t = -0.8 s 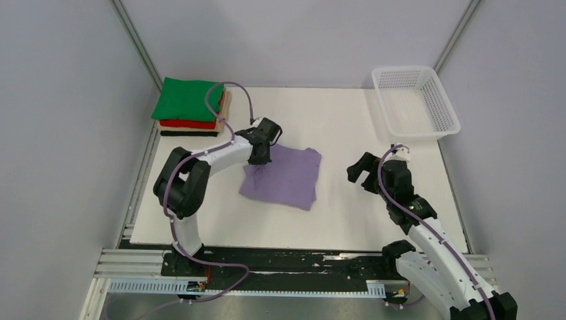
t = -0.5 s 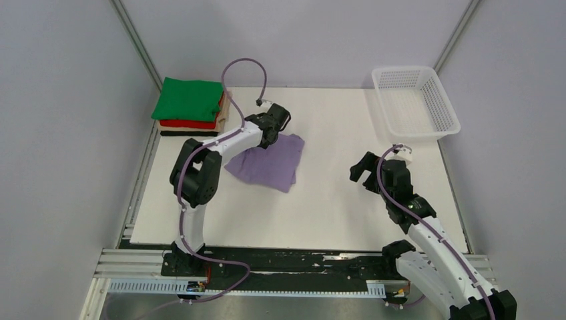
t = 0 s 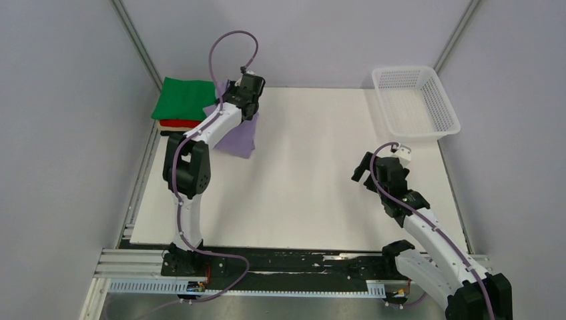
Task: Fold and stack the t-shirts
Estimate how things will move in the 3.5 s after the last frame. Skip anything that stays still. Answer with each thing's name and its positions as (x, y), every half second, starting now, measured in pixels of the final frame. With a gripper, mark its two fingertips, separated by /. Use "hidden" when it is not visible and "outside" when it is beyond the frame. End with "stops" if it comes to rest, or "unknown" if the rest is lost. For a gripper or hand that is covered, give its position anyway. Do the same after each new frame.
folded purple t-shirt: (233, 124) (216, 104) (209, 99) (203, 94) (192, 100) stops
robot's left gripper: (218, 103)/(218, 103) (213, 78)/(213, 78) (209, 67)/(209, 67) (191, 61)/(191, 61) (169, 86)/(170, 87) (142, 81)/(164, 83) (148, 99)/(170, 92) (198, 124)/(222, 114)
robot's right gripper: (357, 170)/(381, 181) (359, 172)/(384, 182) (363, 167)/(387, 178) (364, 169)/(389, 180) (369, 169)/(394, 181) (369, 171)/(395, 182) (370, 167)/(396, 179) (365, 172)/(388, 185)

